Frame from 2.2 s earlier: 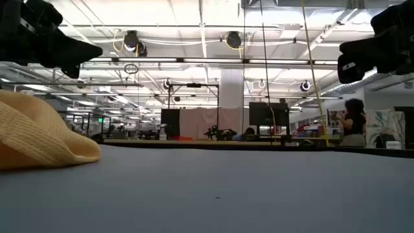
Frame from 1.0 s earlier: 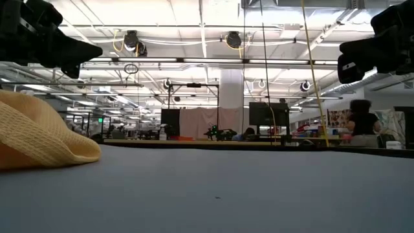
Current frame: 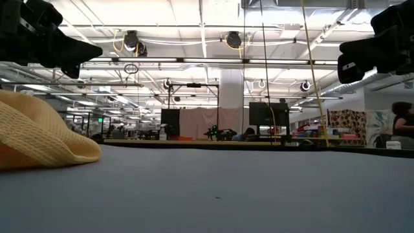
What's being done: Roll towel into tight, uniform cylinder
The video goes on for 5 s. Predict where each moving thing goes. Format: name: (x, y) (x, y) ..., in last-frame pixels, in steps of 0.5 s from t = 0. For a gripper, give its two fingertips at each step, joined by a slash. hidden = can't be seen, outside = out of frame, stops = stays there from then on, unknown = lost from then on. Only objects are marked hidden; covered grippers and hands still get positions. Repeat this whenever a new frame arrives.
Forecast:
robot's left gripper: (102, 52)/(101, 51) (102, 52)/(101, 51) (102, 52)/(101, 51) (102, 52)/(101, 51) (102, 52)/(101, 51) (102, 52)/(101, 51) (103, 53)/(103, 52) (104, 53)/(103, 53) (104, 52)/(103, 51) outside outside
robot's right gripper: (341, 46)/(341, 46) (341, 46)/(341, 46) (341, 46)/(341, 46) (341, 46)/(341, 46) (341, 43)/(341, 43) (336, 19)/(336, 19) outside outside outside outside (259, 44)/(259, 44)

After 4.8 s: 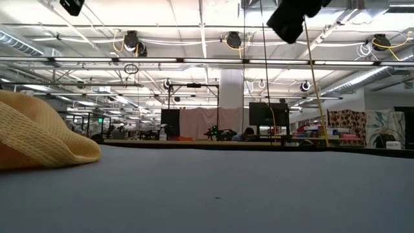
yellow waffle-weave towel: (29, 133) (29, 133) (34, 131) (42, 127) (50, 122) (57, 109) (66, 100) (81, 98) (84, 84) (217, 113) (294, 100)
robot's left gripper: outside (84, 25)/(71, 7) (13, 71)/outside outside (71, 98)/(69, 98) (83, 82)/(79, 80) (97, 74)/(93, 72) (114, 77)/(94, 62) (42, 48)/outside (72, 88)/(41, 86) outside
robot's right gripper: (266, 25)/(266, 25) (237, 81)/(237, 81) (202, 112)/(202, 112) (147, 69)/(147, 69) (111, 85)/(123, 88) (128, 114)/(145, 102) (155, 87)/(156, 86) (189, 19)/(189, 19) outside outside outside

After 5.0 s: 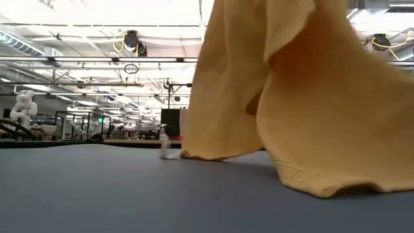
yellow waffle-weave towel: (294, 100) (284, 106) (272, 109) (256, 104) (265, 108) (263, 109) (253, 107) (243, 104) (225, 105) (201, 106) (190, 108)
robot's left gripper: outside (225, 47)/(235, 40) (234, 71)/(254, 92) (214, 44)/(214, 46) (226, 107)/(229, 122) (224, 110)/(229, 131) (231, 109)/(233, 115) (196, 26)/(197, 26) outside outside (146, 5)/(146, 5)
robot's right gripper: outside outside outside outside outside outside outside outside outside/(273, 1) (300, 50)/(297, 51) (305, 101)/(303, 97)

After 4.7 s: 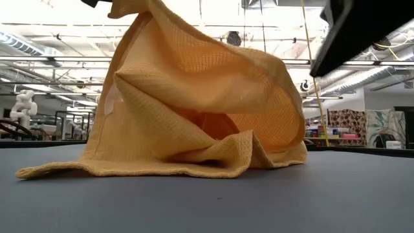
yellow waffle-weave towel: (191, 107) (189, 108) (182, 101) (184, 95) (202, 108) (214, 123) (214, 127) (210, 128) (205, 129) (191, 116) (183, 109)
robot's left gripper: (146, 5)/(146, 5) (146, 5)/(146, 5) (144, 5)/(144, 5) outside (131, 57)/(131, 57) (128, 59)/(128, 59) (182, 28)/(186, 25) (221, 53)/(236, 51) (221, 51)/(225, 51) outside outside
robot's right gripper: (323, 80)/(317, 81) (284, 123)/(289, 112) (273, 57)/(273, 56) outside (251, 21)/(251, 21) (307, 42)/(305, 43) (270, 40)/(271, 40) (234, 23)/(234, 23) (233, 18)/(233, 18) (295, 78)/(297, 78) (271, 133)/(280, 127)

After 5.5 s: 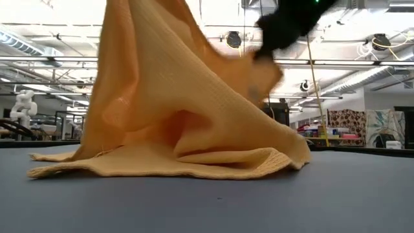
yellow waffle-weave towel: (178, 104) (173, 98) (188, 100) (199, 107) (210, 113) (218, 118) (223, 121) (227, 124) (227, 129) (220, 136) (220, 136)
robot's left gripper: outside outside outside (114, 74)/(109, 73) (72, 116)/(58, 121) (55, 115)/(32, 122) (74, 144)/(58, 160) (91, 153)/(90, 154) (148, 58)/(148, 58) (162, 47)/(162, 47) (159, 49)/(159, 49)
robot's right gripper: (252, 45)/(252, 45) outside outside (276, 8)/(276, 8) (277, 26)/(277, 26) outside (307, 4)/(307, 4) outside/(323, 2) (398, 56)/(392, 63) outside (149, 54)/(173, 54)

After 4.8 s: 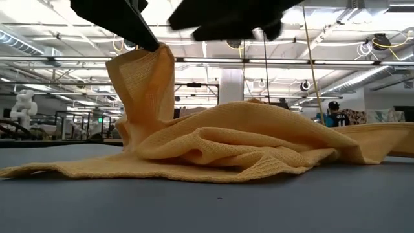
robot's left gripper: (159, 49)/(159, 49) (154, 47)/(153, 46) (55, 60)/(21, 51) (40, 113)/outside (63, 168)/(28, 186) (87, 109)/(86, 110) (58, 129)/(57, 130) (58, 149)/(57, 150) (59, 148)/(58, 148) stops
robot's right gripper: (165, 31)/(188, 41) (160, 62)/(164, 62) (157, 61)/(158, 61) (146, 64)/(147, 64) (142, 66)/(142, 66) (137, 72)/(137, 72) (126, 106)/(137, 108) (141, 60)/(151, 49) (115, 121)/(119, 96) (130, 144)/(121, 115) (133, 143)/(133, 141)

